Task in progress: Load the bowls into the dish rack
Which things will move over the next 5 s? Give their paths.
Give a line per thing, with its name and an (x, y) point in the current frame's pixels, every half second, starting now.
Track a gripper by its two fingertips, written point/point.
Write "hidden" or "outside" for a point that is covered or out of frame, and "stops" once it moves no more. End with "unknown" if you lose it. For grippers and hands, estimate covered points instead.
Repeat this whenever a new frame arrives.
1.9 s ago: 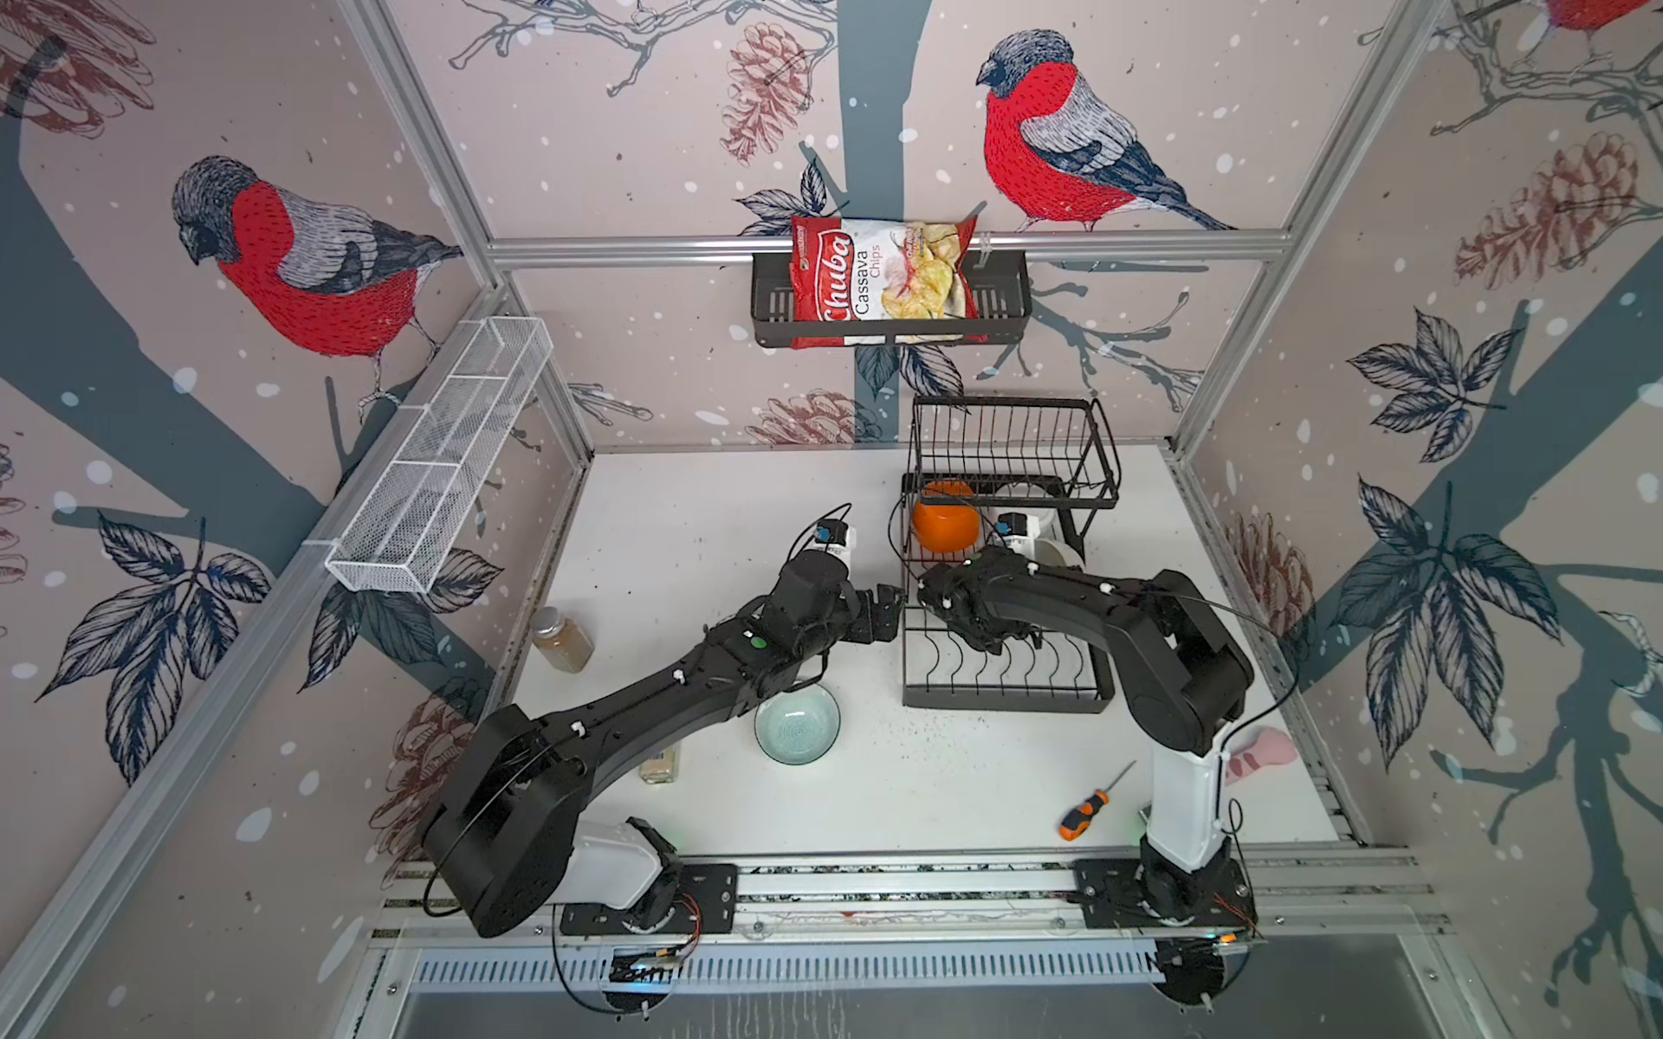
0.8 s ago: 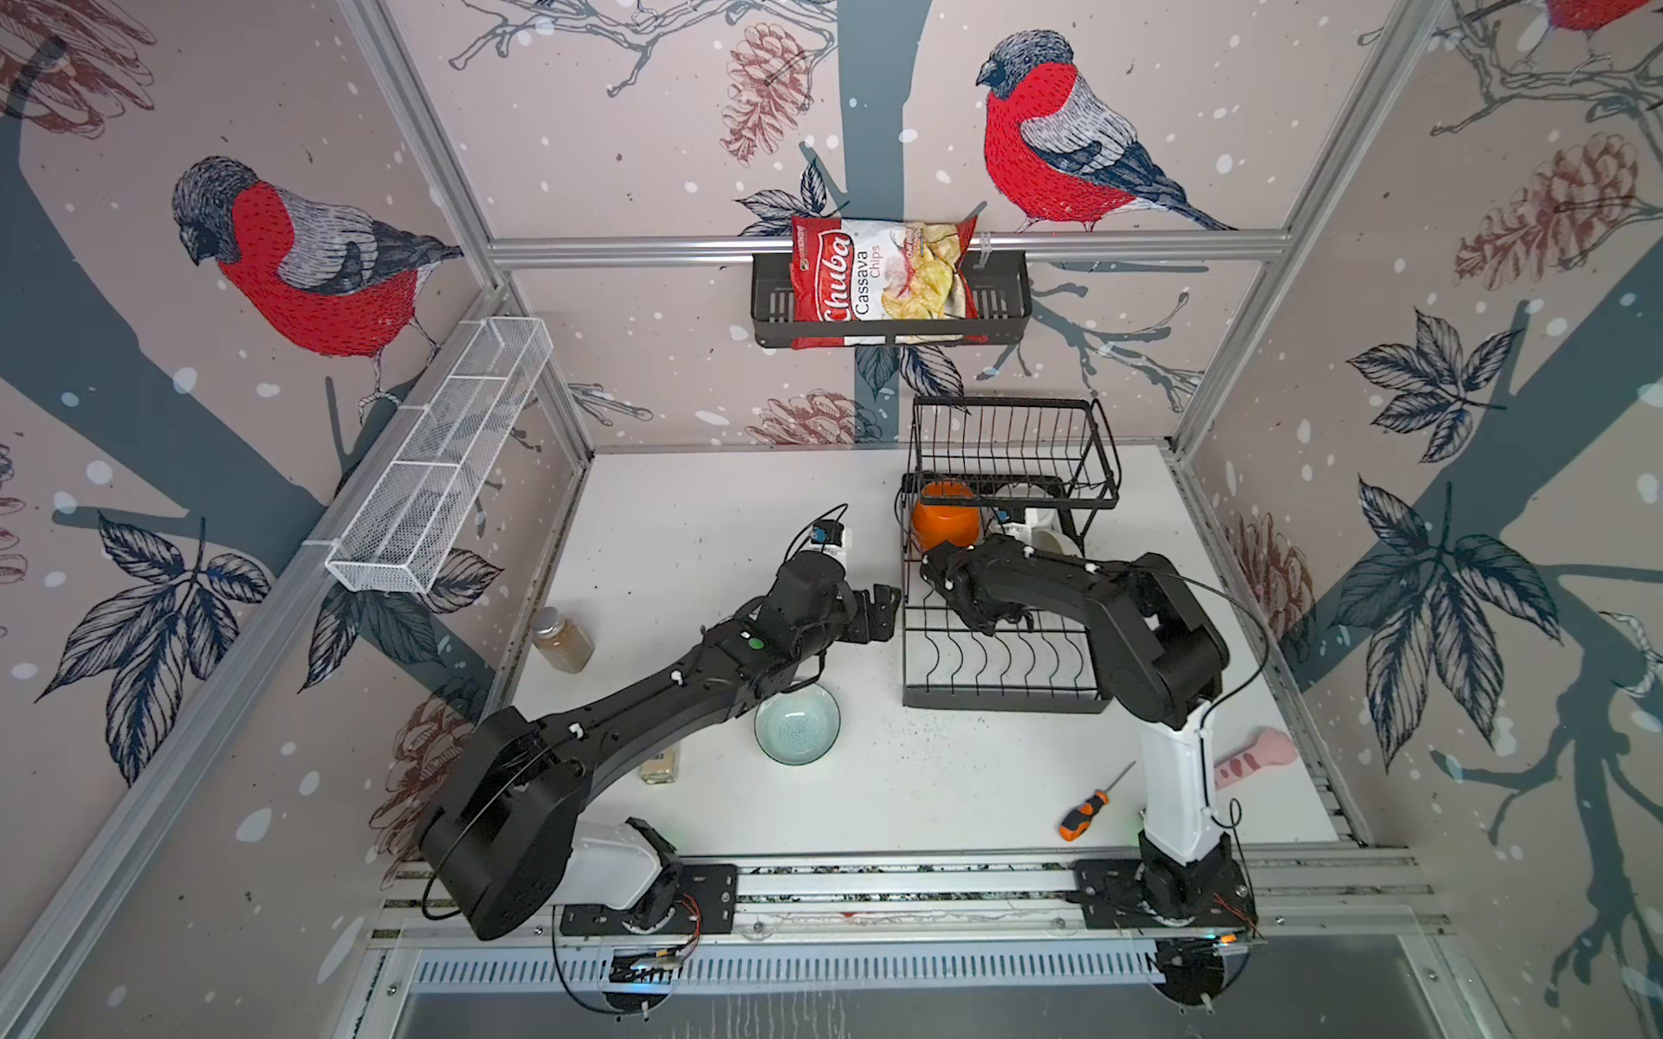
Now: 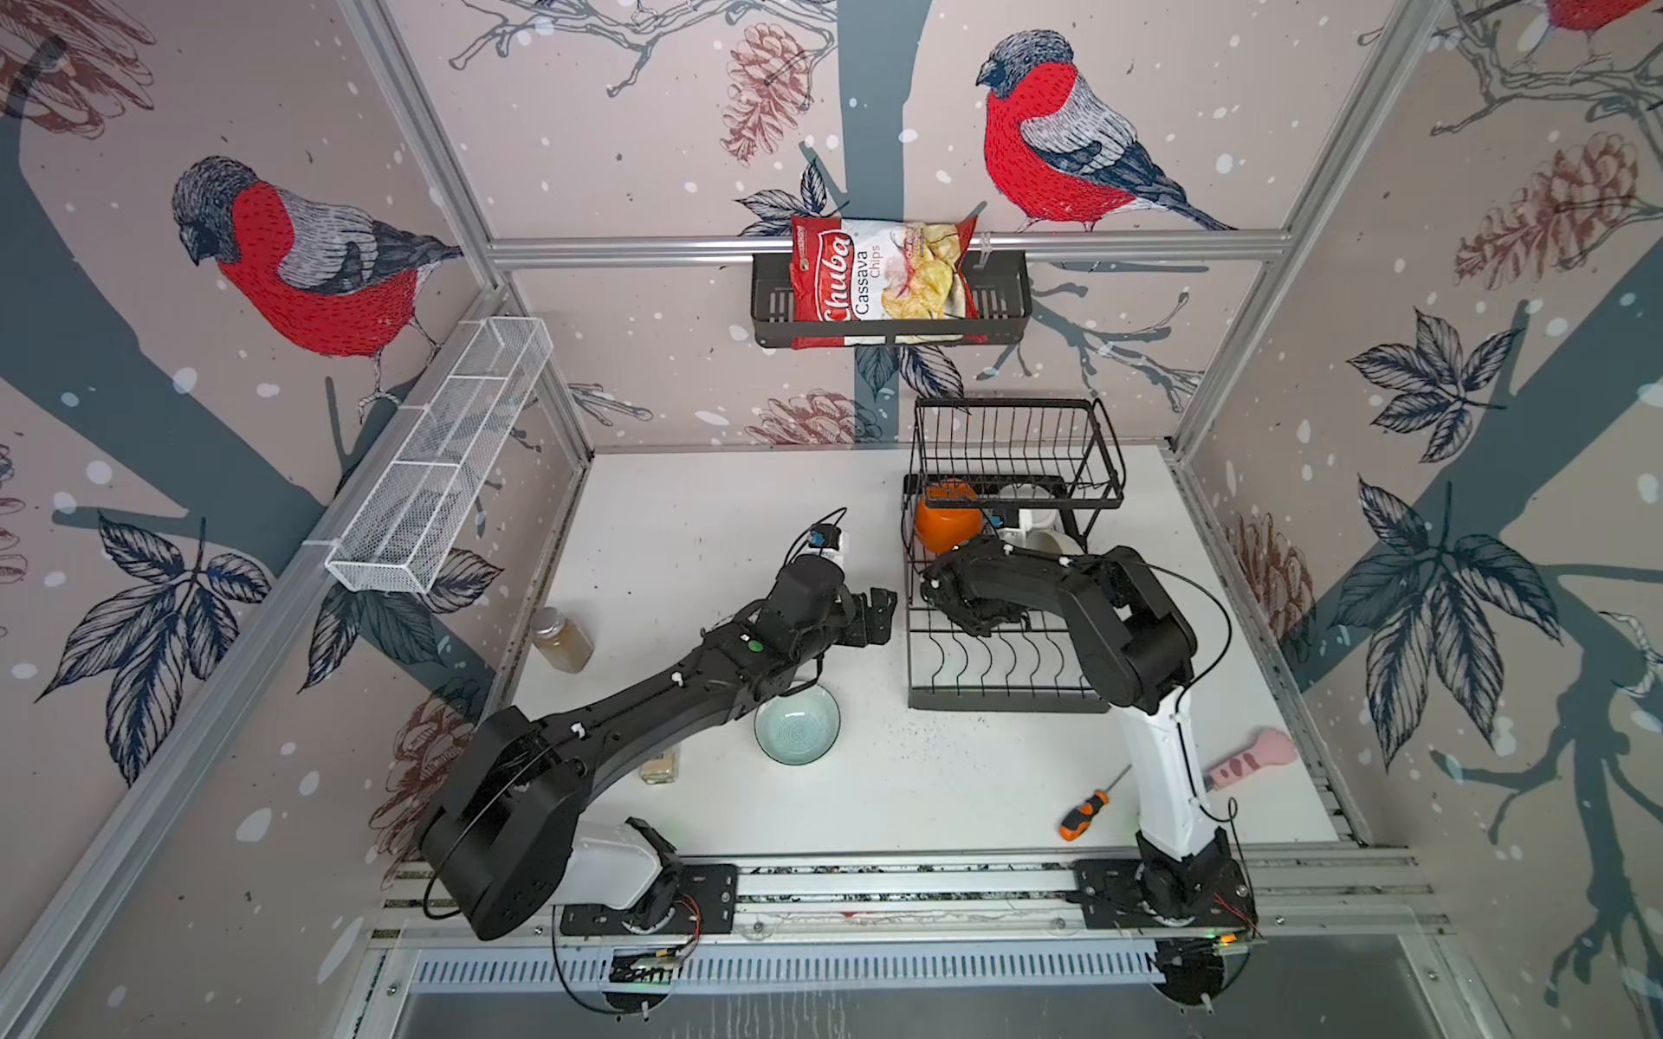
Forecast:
robot's right gripper: (1074, 563)/(1077, 562) (1065, 560)/(1068, 559) (1075, 562)/(1078, 562) (1069, 558)/(1071, 557) (1059, 558)/(1062, 557) (1075, 555)/(1078, 555) (1065, 558)/(1067, 557) (1054, 563)/(1060, 559) (1052, 573)/(1061, 568) stops

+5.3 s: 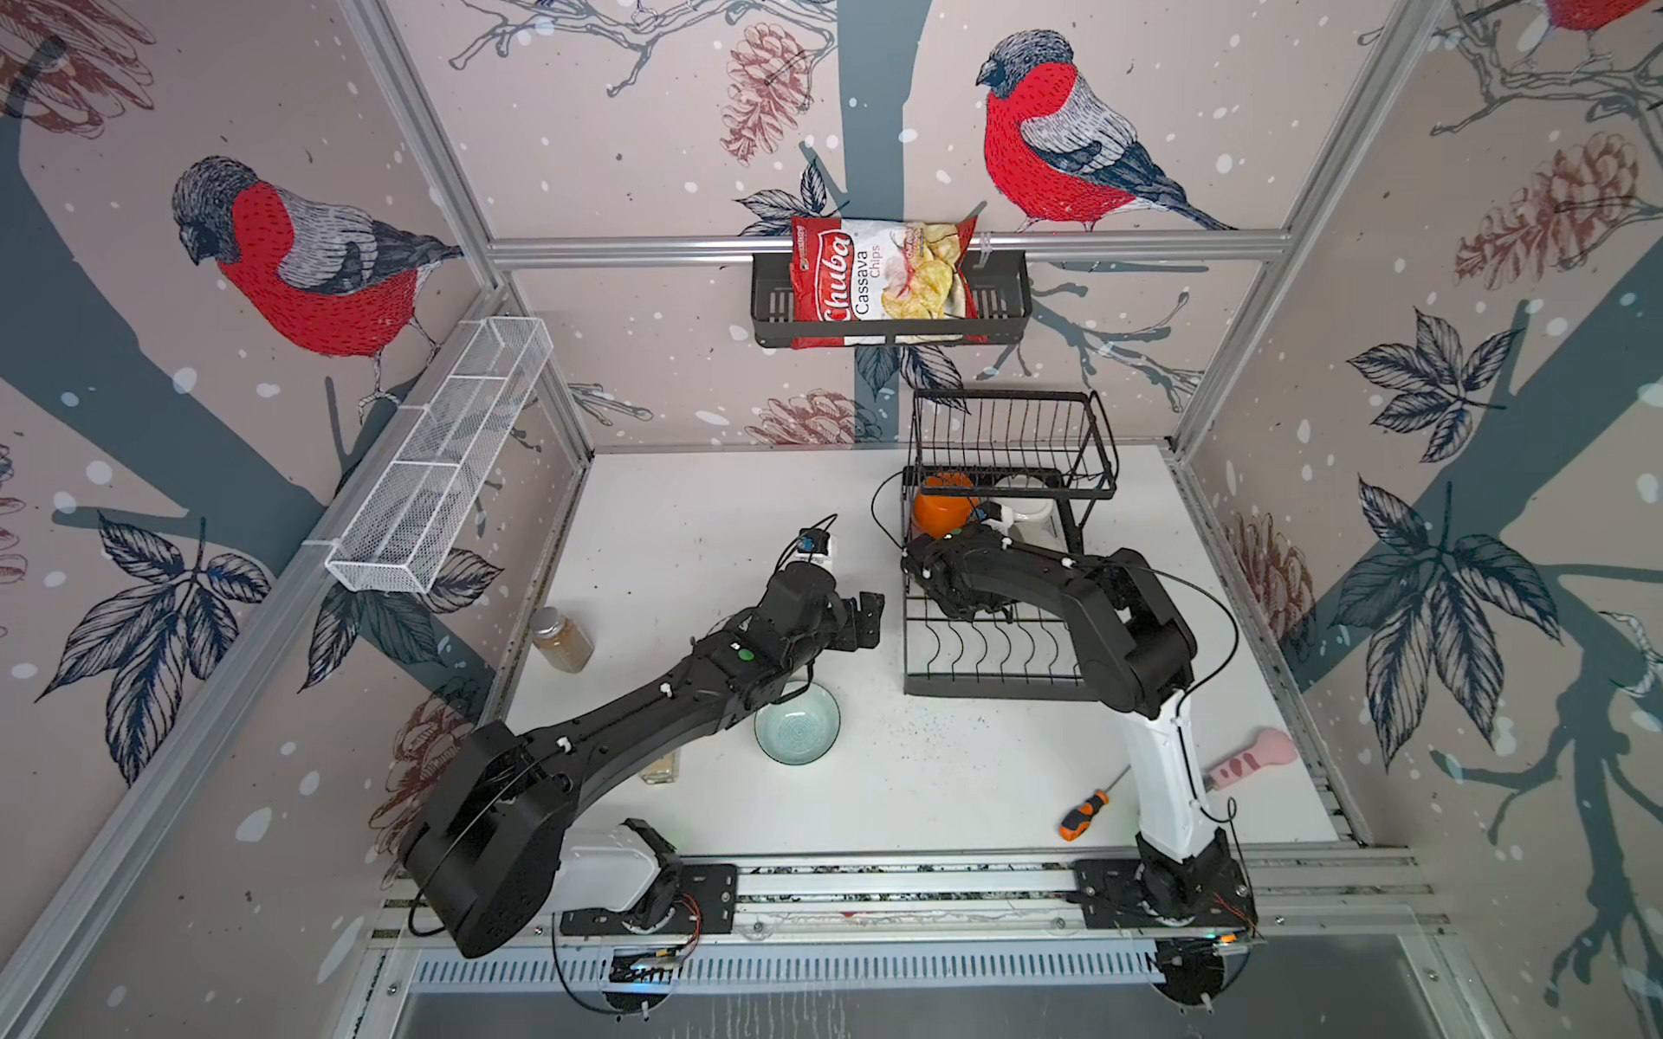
robot's left gripper: (824, 595)/(881, 600) (823, 595)/(881, 600) (822, 596)/(879, 600) (818, 595)/(876, 598) (803, 602)/(863, 605) (799, 605)/(859, 606) (799, 605)/(860, 606) (799, 606)/(860, 606) (788, 625)/(849, 626) (764, 650)/(826, 649) (743, 704)/(805, 700)
robot's right gripper: (1037, 572)/(1059, 565) (1029, 572)/(1059, 564) (1019, 570)/(1054, 563) (998, 572)/(1038, 564) (978, 602)/(1021, 589) (968, 598)/(1012, 587) (958, 618)/(1004, 605) (950, 608)/(998, 593) (926, 598)/(975, 580) (896, 601)/(943, 579) (895, 602)/(941, 581)

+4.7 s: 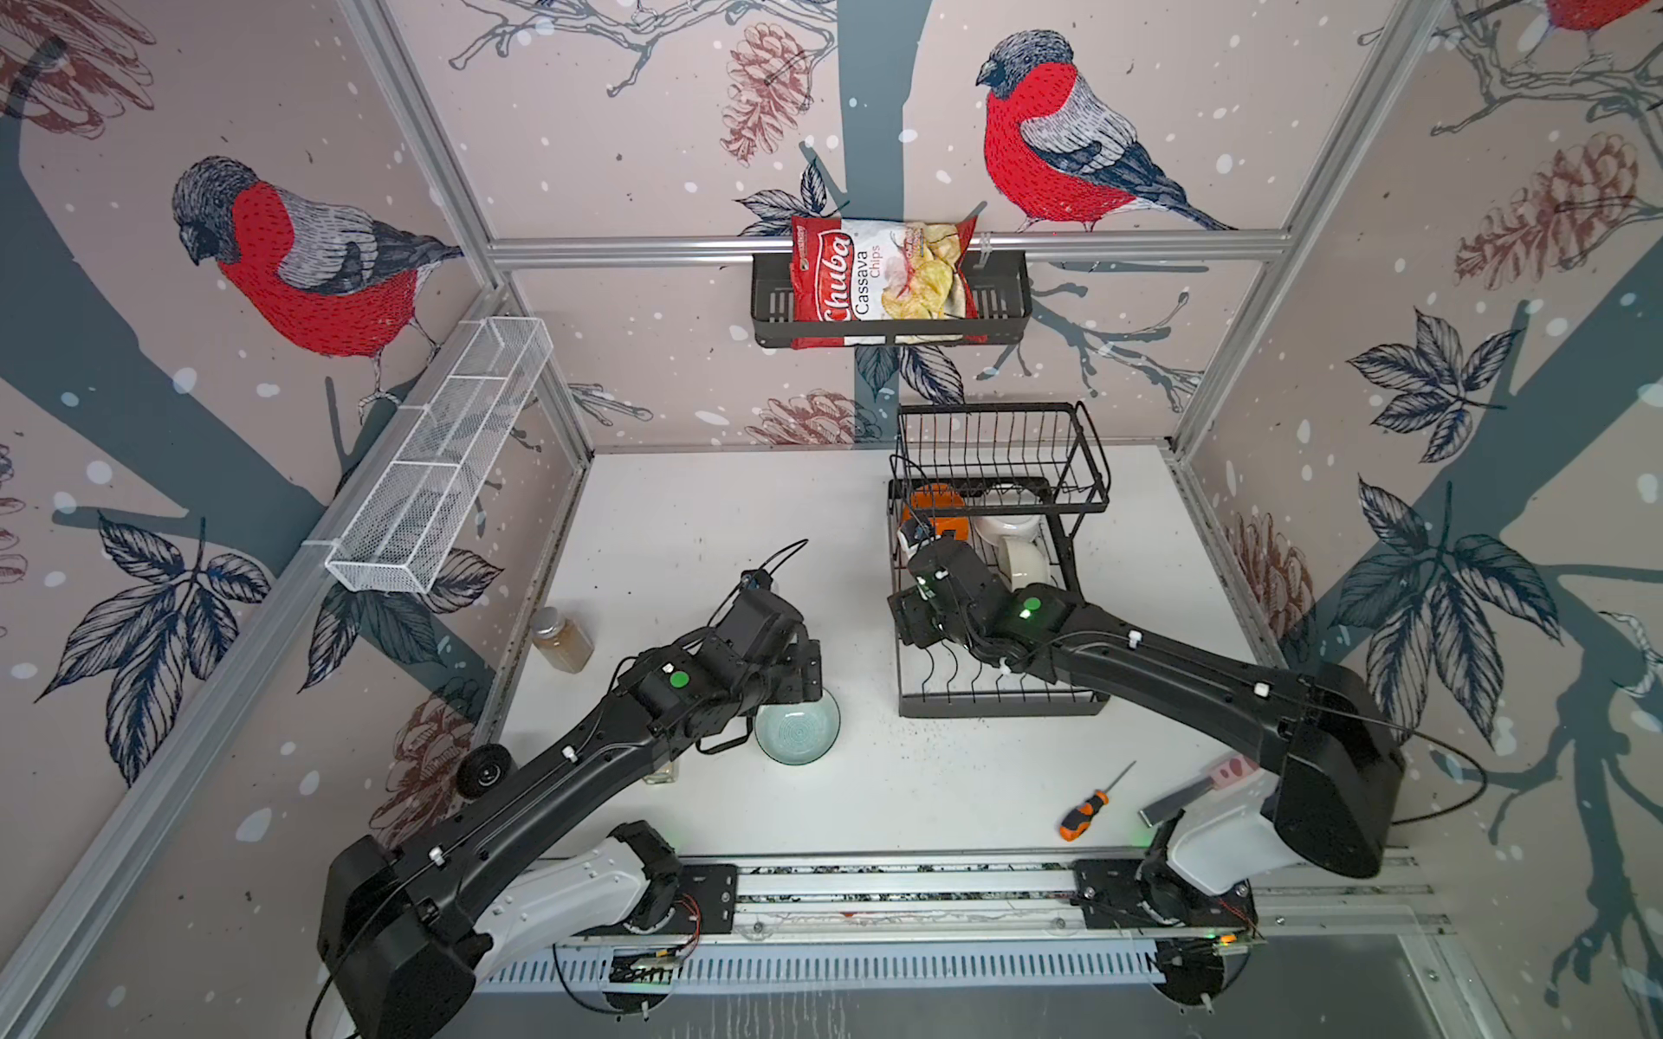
pale green bowl: (798, 722) (798, 722) (798, 722) (801, 724) (818, 731) (828, 723) (844, 694) (860, 655) (869, 630) (876, 610) (880, 610)
robot's left gripper: (756, 664)/(818, 661) (740, 729)/(800, 724) (742, 750)/(789, 742) (760, 748)/(782, 743) (777, 740)/(782, 739) (789, 727)/(793, 726) (805, 692)/(809, 692) (819, 651)/(824, 651) (833, 613)/(838, 613) (841, 604)/(845, 604) (846, 610)/(851, 610)
robot's right gripper: (893, 602)/(940, 580) (900, 602)/(946, 582) (906, 604)/(952, 584) (912, 607)/(958, 588) (913, 609)/(959, 590) (912, 603)/(957, 585) (916, 585)/(962, 567) (911, 582)/(951, 565) (904, 615)/(934, 602) (903, 609)/(915, 605) (911, 603)/(915, 602)

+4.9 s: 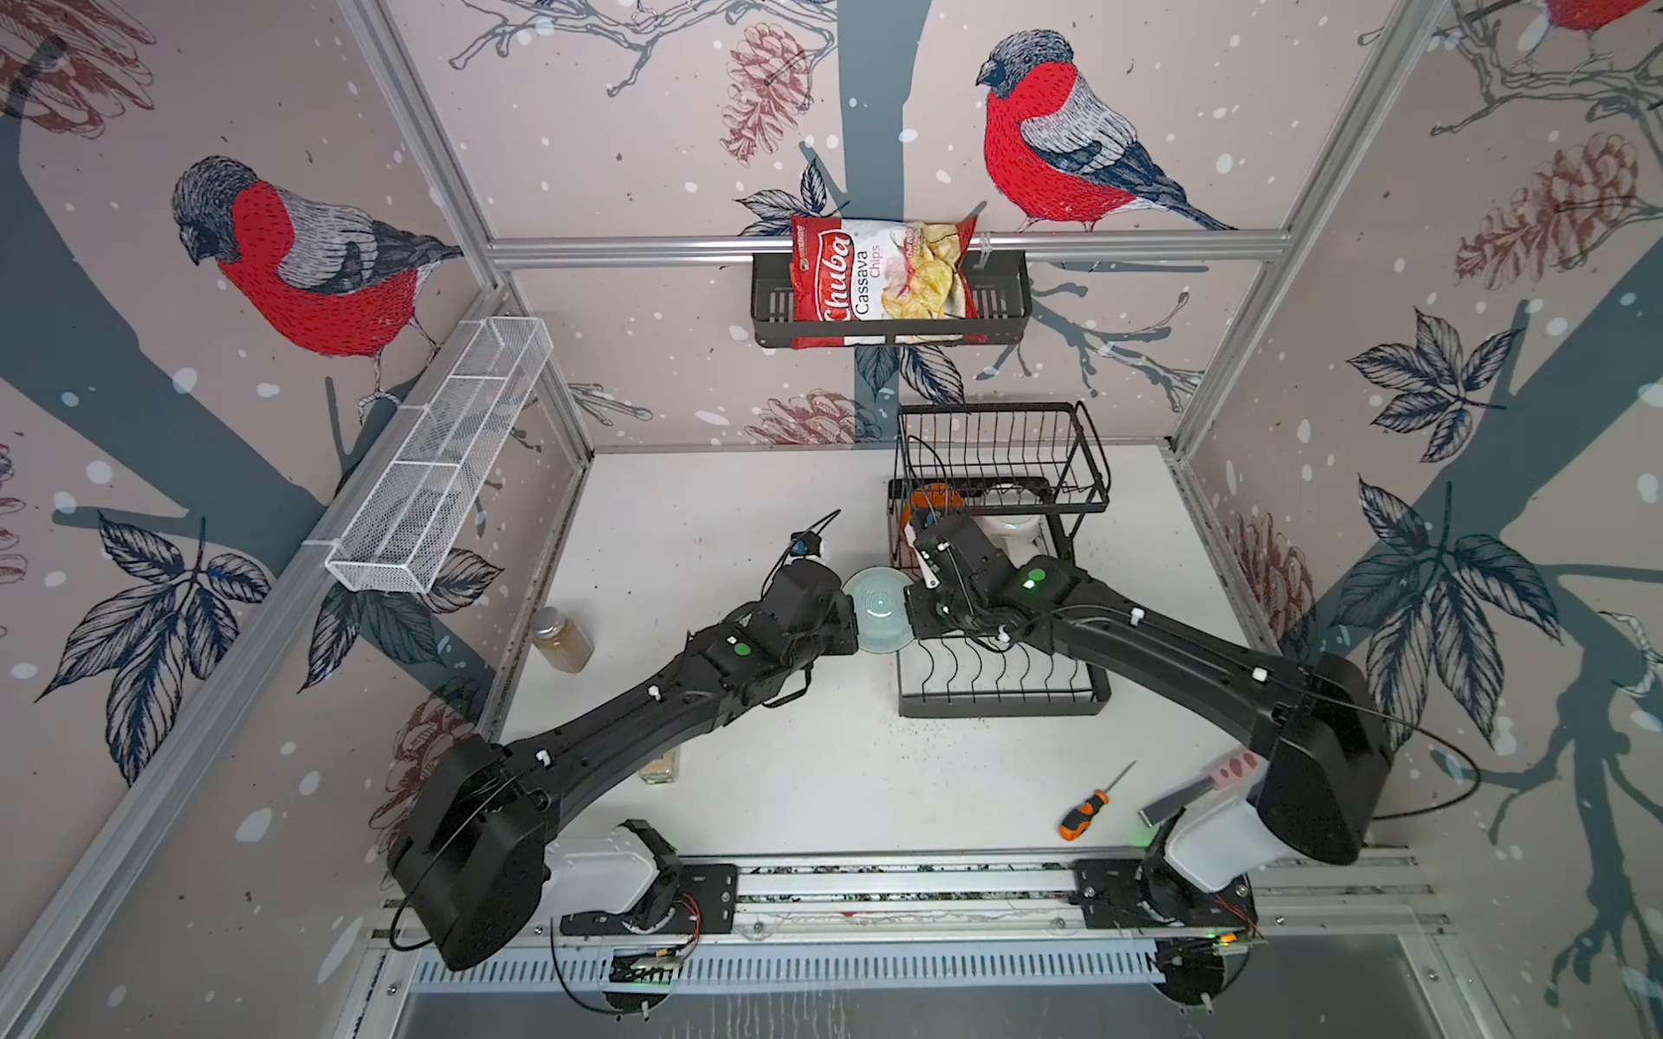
robot's left gripper: (845, 609)/(850, 609) (851, 613)/(855, 613) (848, 601)/(886, 601) (834, 602)/(875, 601) (829, 603)/(871, 602) (826, 604)/(869, 604) (825, 607)/(868, 607) (829, 609)/(870, 611) stops
robot's right gripper: (910, 603)/(915, 602) (917, 603)/(922, 602) (951, 595)/(955, 594) (992, 592)/(997, 591) (1004, 593)/(1008, 593) (1006, 585)/(1010, 584) (1012, 580)/(1016, 579) stops

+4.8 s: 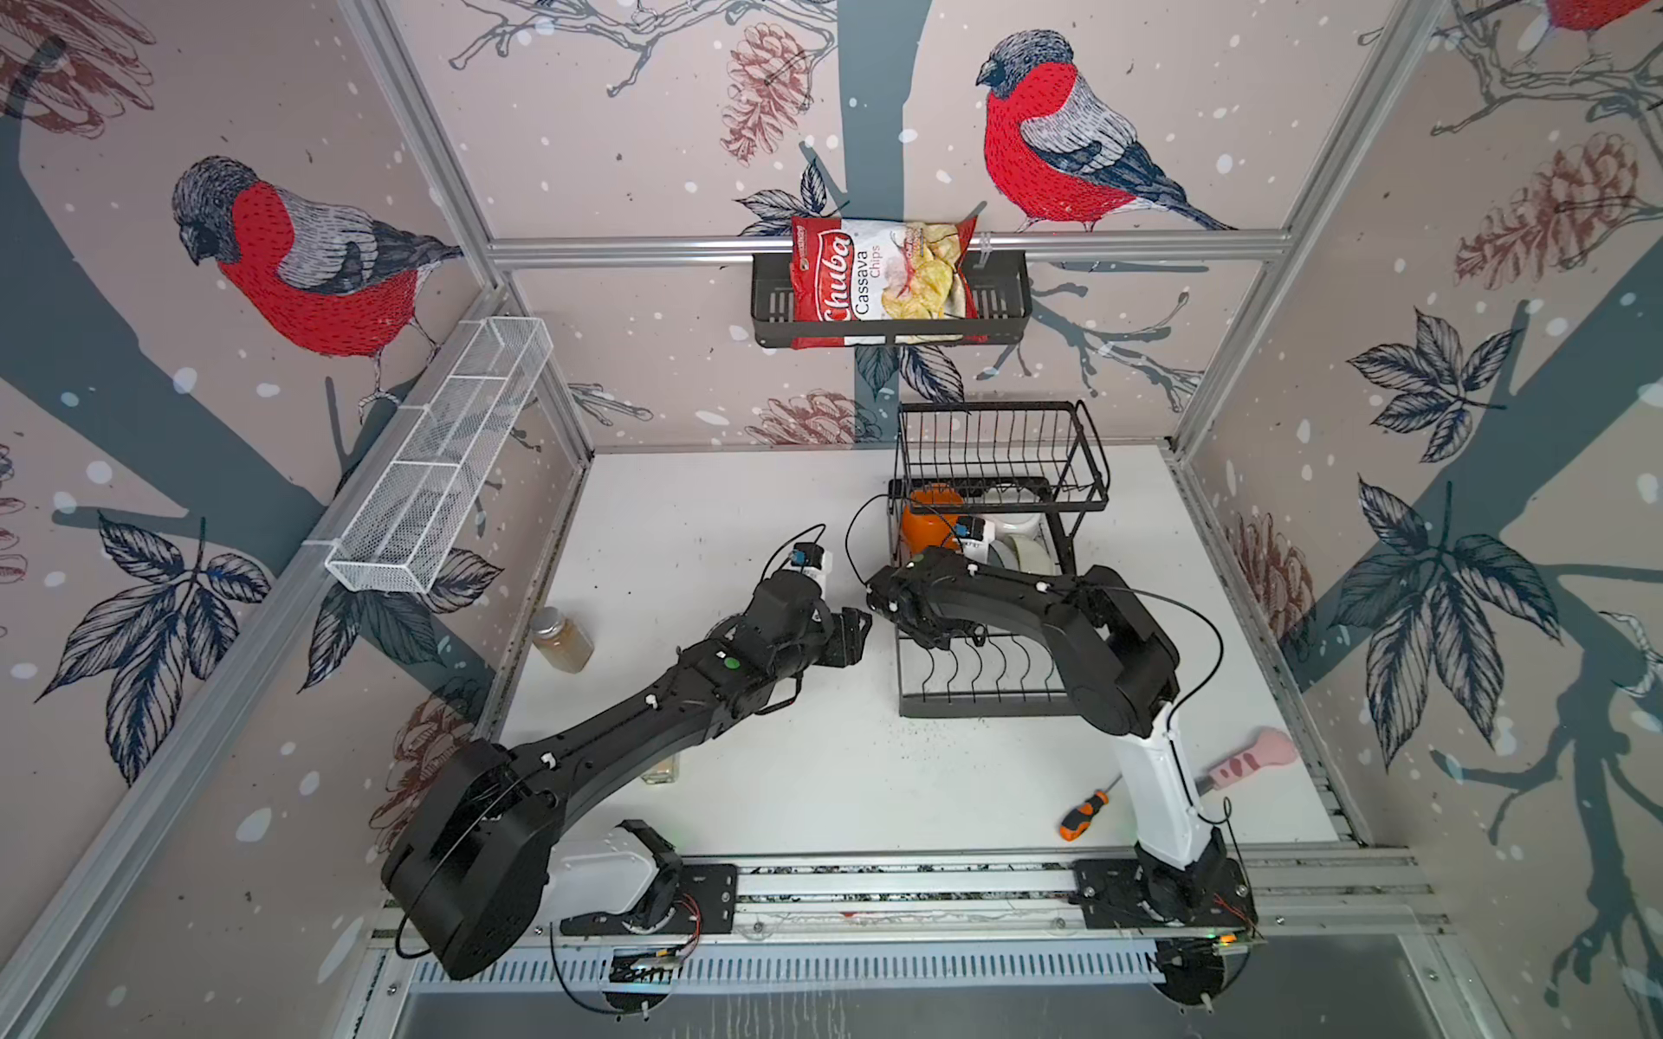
robot's left gripper: (831, 617)/(870, 620) (831, 620)/(870, 623) (833, 624)/(871, 627) (833, 624)/(870, 627) (833, 624)/(870, 627) (833, 624)/(870, 627) (827, 625)/(865, 627) (826, 616)/(865, 617) (803, 601)/(849, 601) (737, 617)/(786, 607) (685, 648)/(735, 633)
robot's right gripper: (1016, 578)/(1020, 578) (1017, 575)/(1020, 575) (1002, 573)/(1006, 574) (998, 577)/(1005, 577) (981, 586)/(1003, 587) (975, 583)/(1007, 585) (970, 580)/(1008, 582) (962, 586)/(1005, 585) (912, 600)/(957, 588) (873, 605)/(915, 588) (868, 606)/(908, 589)

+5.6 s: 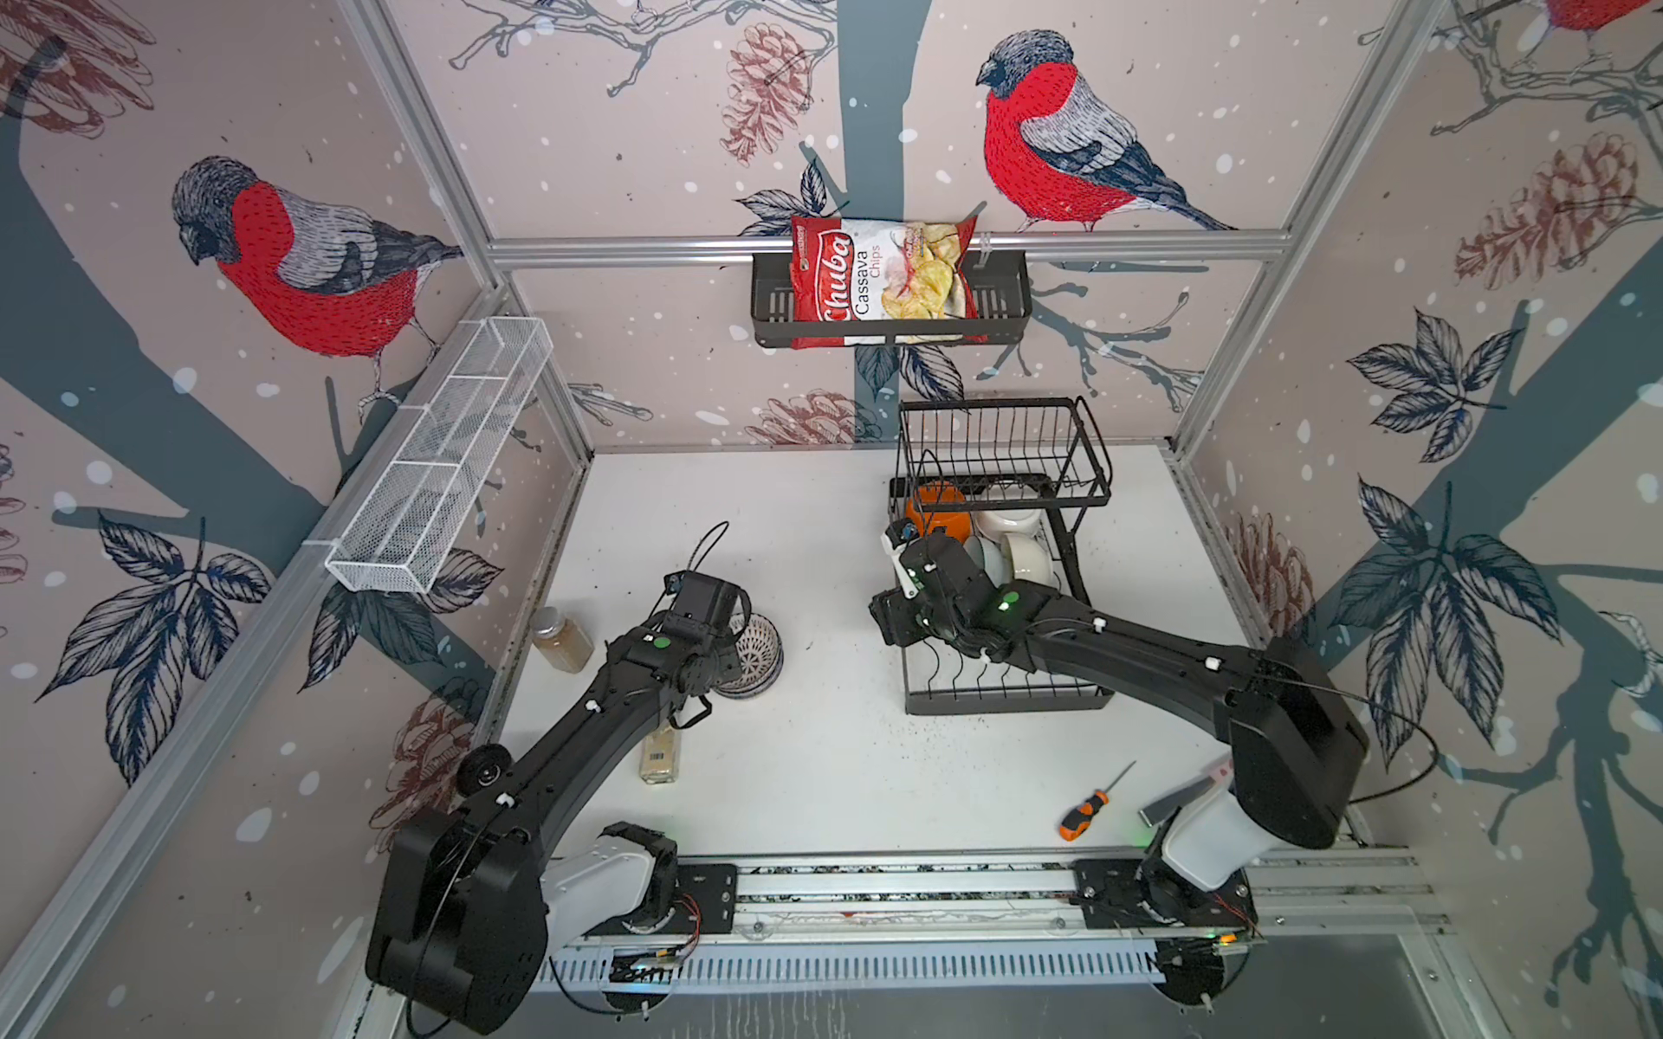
white lattice-patterned bowl: (741, 652) (743, 652) (754, 647) (756, 647) (761, 644) (761, 642) (764, 636) (769, 628) (786, 613) (816, 612) (829, 605)
robot's left gripper: (687, 666)/(723, 656) (701, 664)/(724, 658) (710, 651)/(721, 648) (708, 653)/(728, 648) (718, 649)/(724, 648) (719, 644)/(723, 644) (720, 642)/(724, 641) (724, 628)/(727, 627) (744, 611)/(747, 610) (775, 606)/(778, 606) (790, 600)/(793, 600)

